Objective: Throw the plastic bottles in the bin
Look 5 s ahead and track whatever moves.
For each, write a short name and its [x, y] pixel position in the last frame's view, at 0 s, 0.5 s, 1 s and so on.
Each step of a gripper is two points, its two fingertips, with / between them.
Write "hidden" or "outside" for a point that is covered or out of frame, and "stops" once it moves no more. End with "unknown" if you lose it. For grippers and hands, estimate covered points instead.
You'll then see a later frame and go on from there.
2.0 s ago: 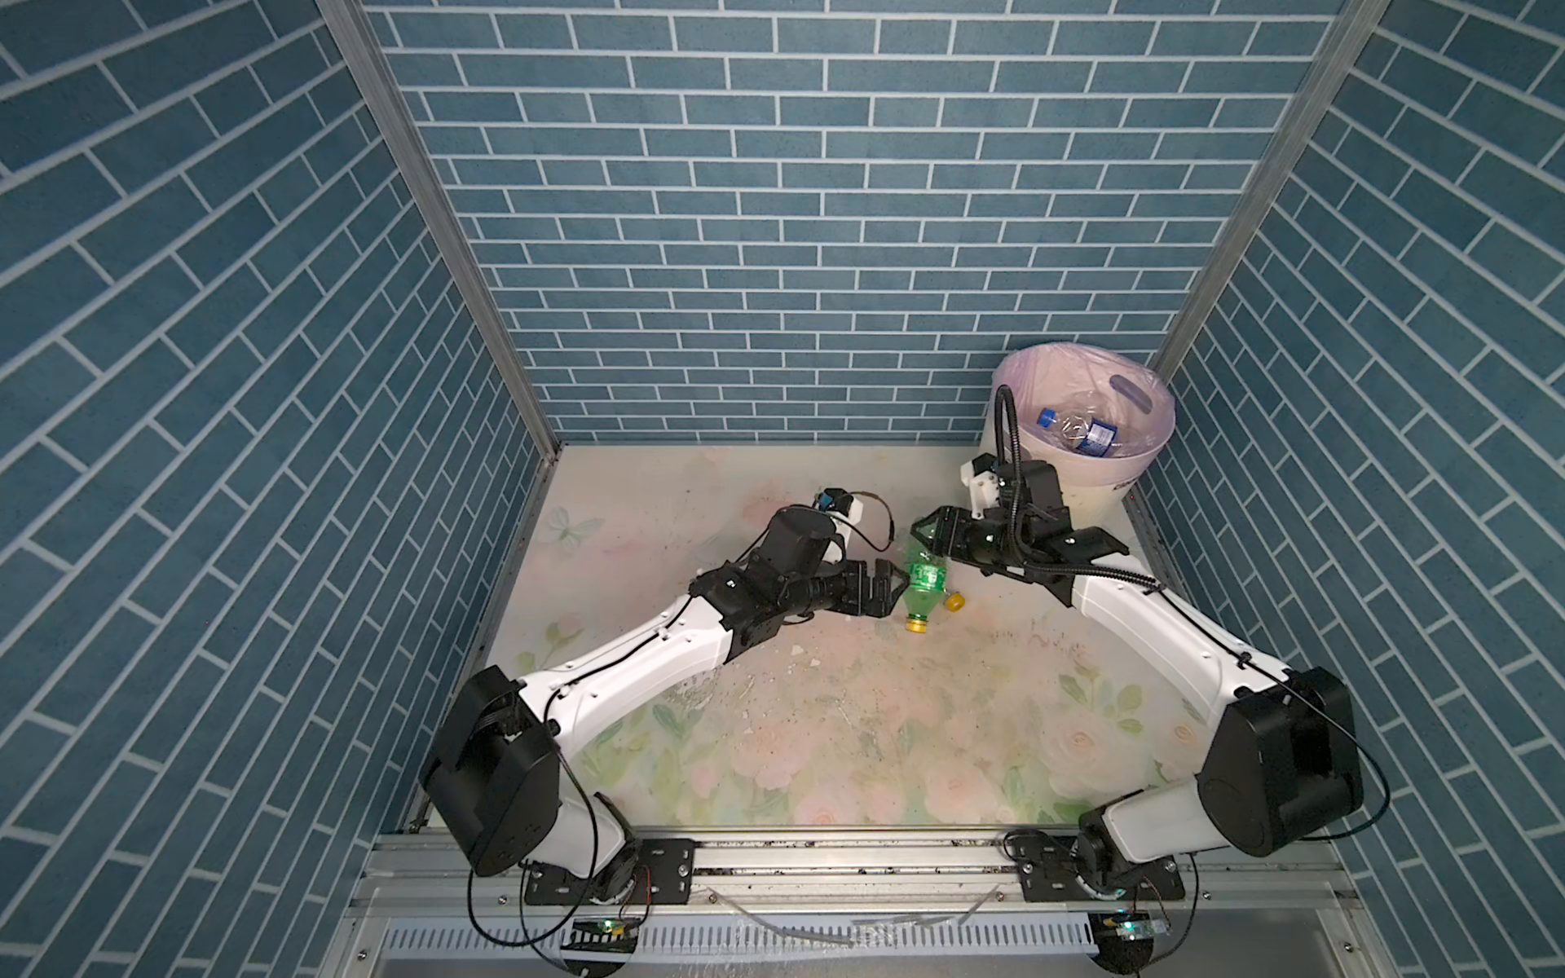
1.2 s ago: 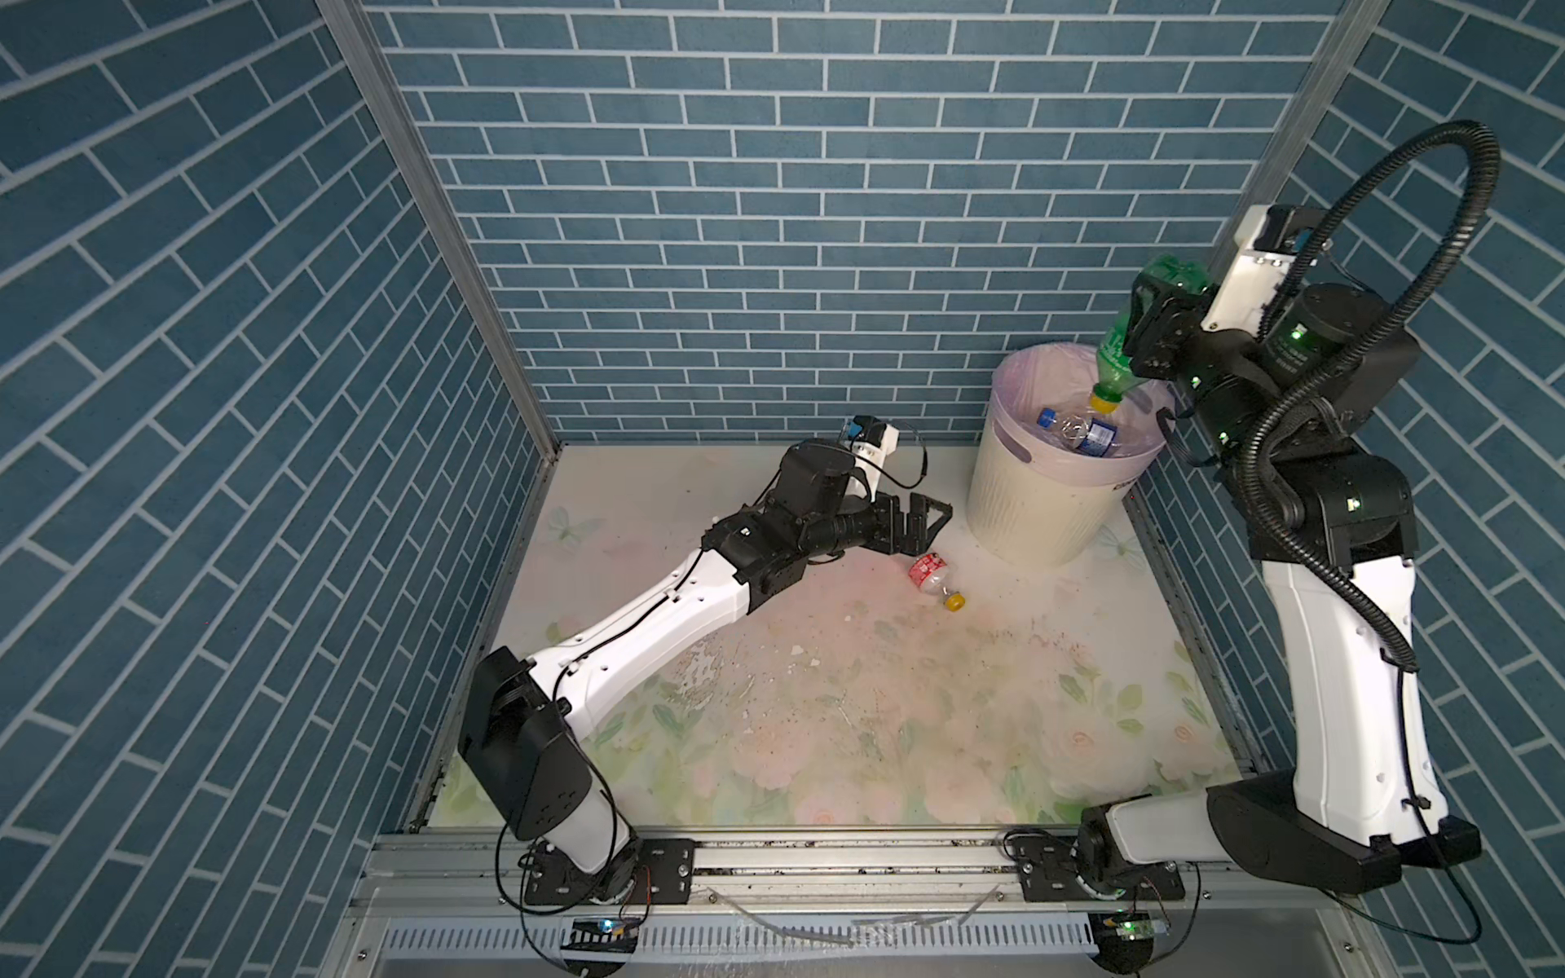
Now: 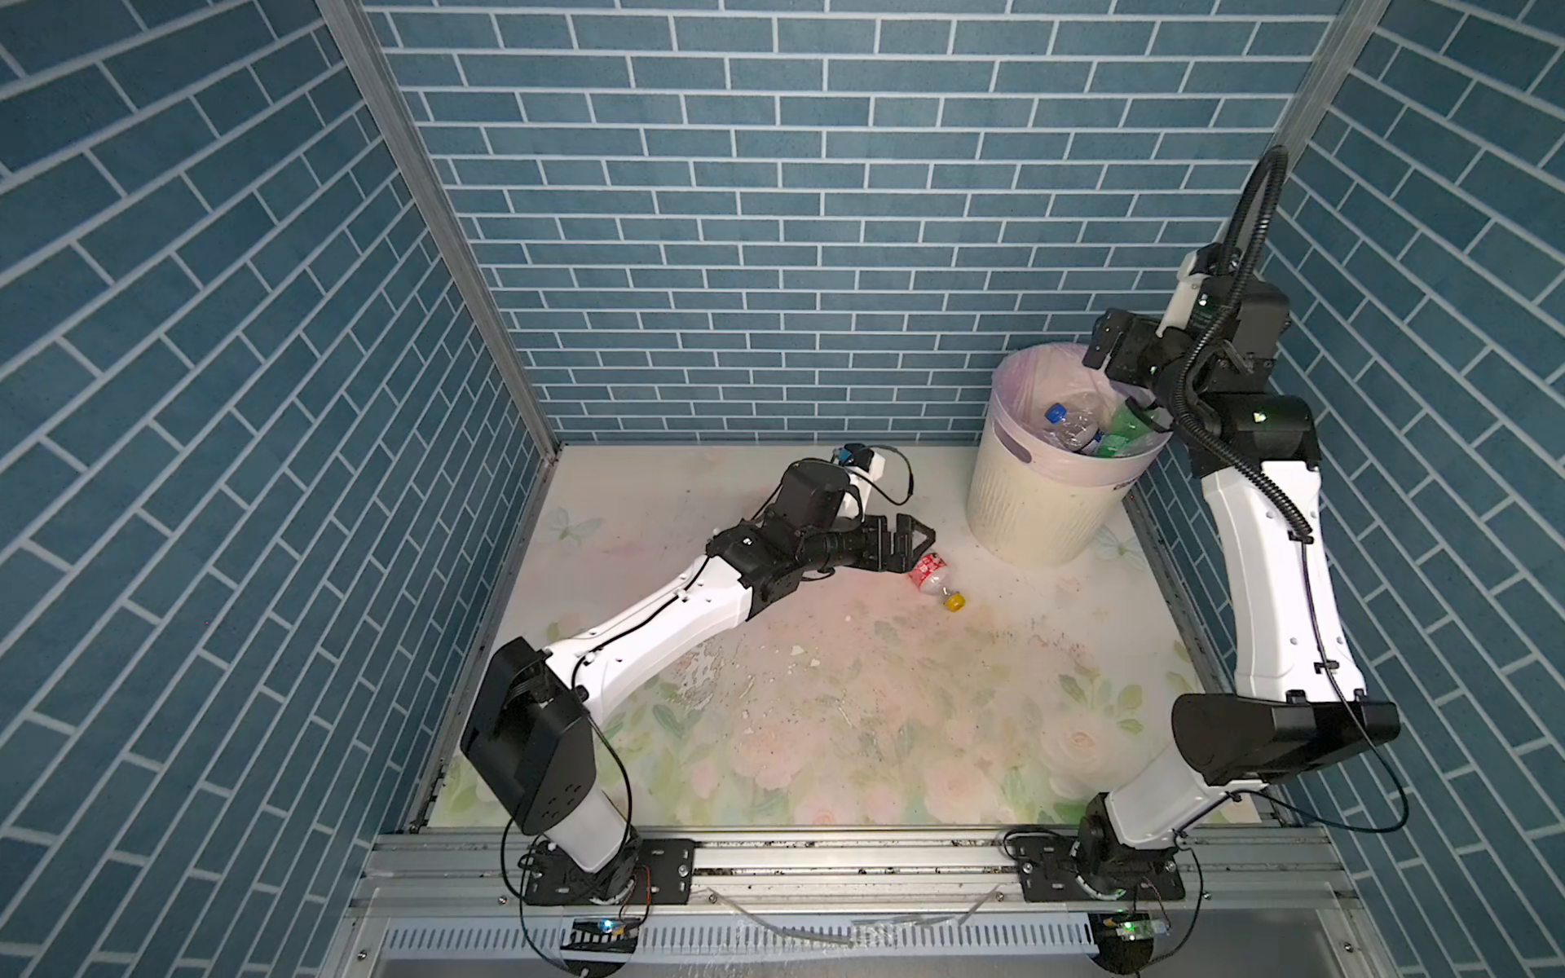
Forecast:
robot's left gripper: [879, 530]/[933, 536] [813, 538]/[857, 524] [808, 547]/[849, 528] [809, 556]/[849, 536] [807, 558]/[845, 536] [801, 563]/[839, 540] [819, 583]/[863, 569] [852, 568]/[901, 586] [875, 581]/[914, 616] [877, 585]/[912, 618] [892, 586]/[916, 605]
robot's right gripper: [1096, 323]/[1173, 340] [952, 428]/[1019, 422] [897, 525]/[952, 511] [888, 554]/[940, 548] [878, 558]/[927, 554] [856, 566]/[905, 564] [902, 539]/[956, 539] [967, 552]/[1029, 559] [994, 577]/[1055, 590] stops

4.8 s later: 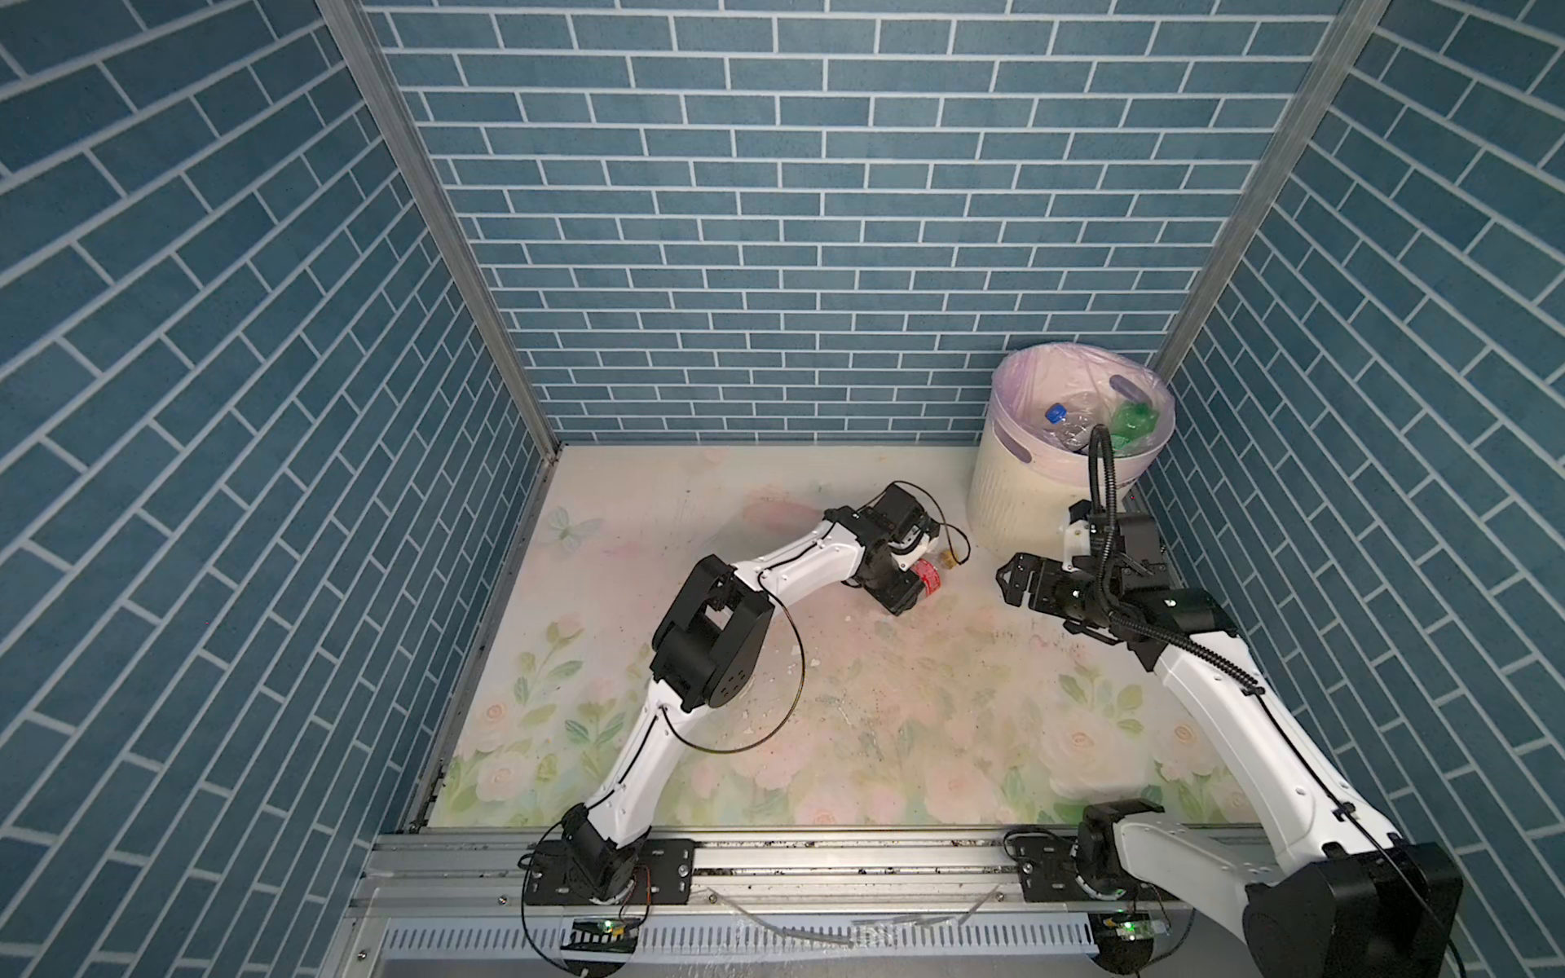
clear bottle with red label: [915, 584] [902, 589] [905, 540] [900, 533] [905, 526] [913, 505] [969, 443] [1090, 326] [1082, 383] [1080, 402] [1081, 401]
robot's left gripper: [888, 585]/[912, 606] [877, 599]/[904, 614] [882, 565]/[908, 568] [886, 560]/[911, 560] [889, 557]/[914, 558] [876, 548]/[917, 552] [867, 517]/[914, 527] [877, 483]/[924, 495] [876, 494]/[923, 505] [878, 502]/[925, 512] [861, 501]/[910, 512]
robot's right gripper: [1001, 575]/[1059, 591] [993, 576]/[1045, 599] [956, 549]/[995, 576] [909, 512]/[940, 536] [891, 509]/[911, 528] [897, 496]/[915, 509] [945, 441]/[968, 453] [1075, 300]/[1111, 311] [1074, 317]/[1135, 338] [1095, 311]/[1164, 336] [1042, 351]/[1106, 369]

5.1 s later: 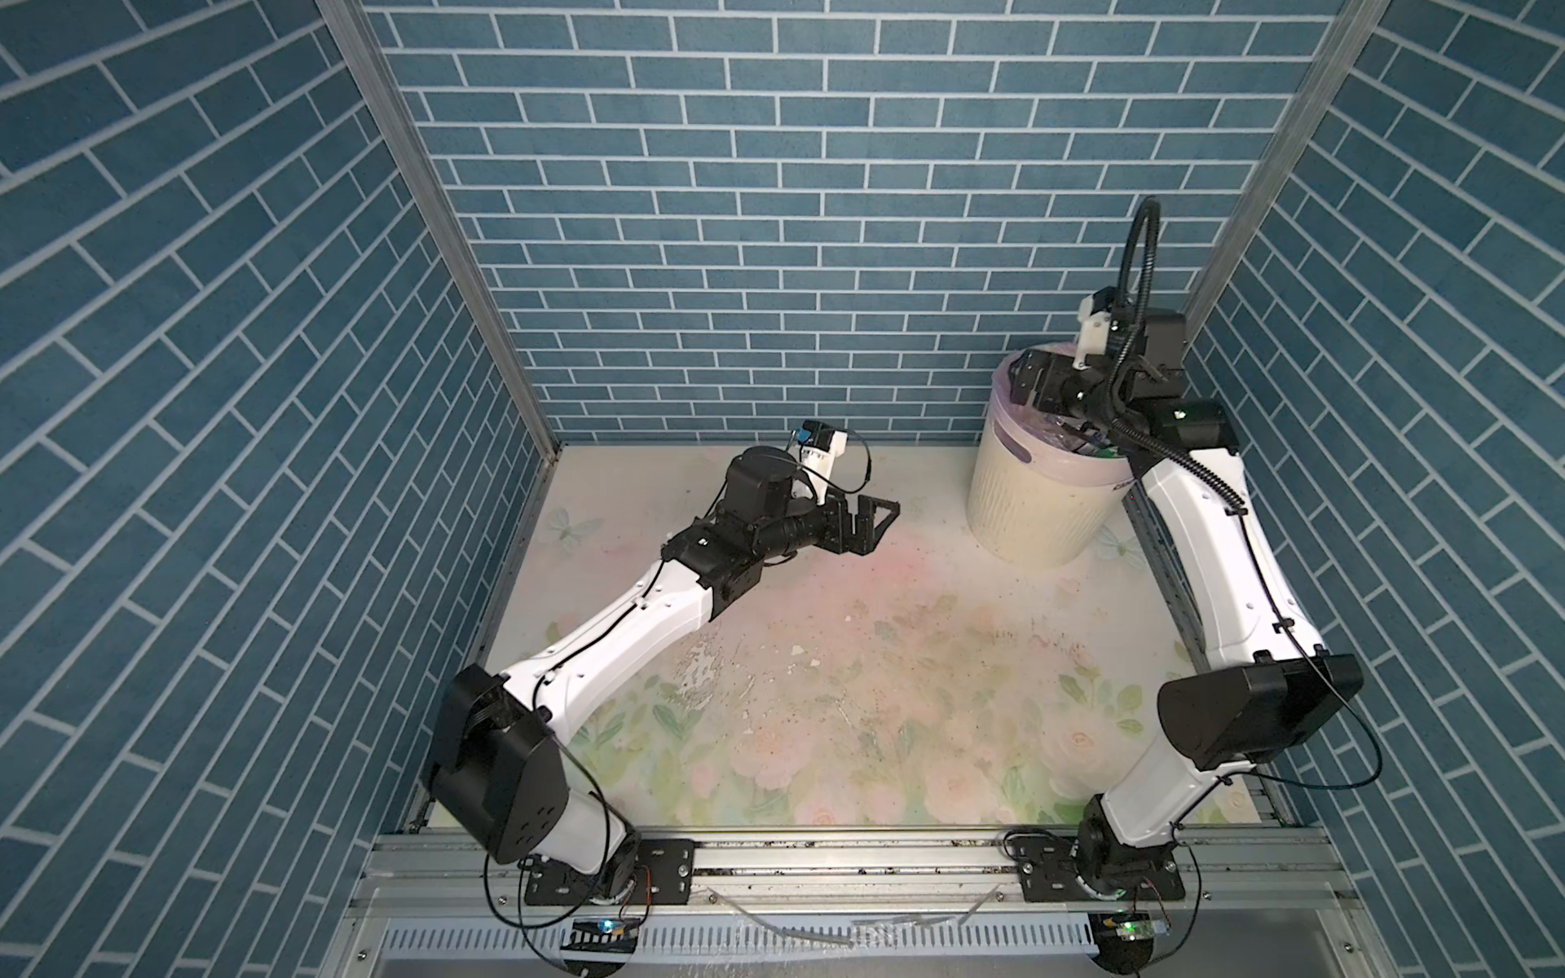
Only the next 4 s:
robot's left gripper: [846, 495]/[897, 509] [631, 474]/[698, 463] [575, 559]/[639, 550] [580, 581]/[640, 570] [619, 603]/[678, 605] [613, 578]/[674, 578] stops
robot's right gripper: [1010, 368]/[1074, 380] [905, 469]/[959, 460] [952, 539]/[1010, 534] [1060, 576]/[1126, 588] [1065, 583]/[1130, 600] [1068, 575]/[1133, 594] [1044, 584]/[1107, 592] stops

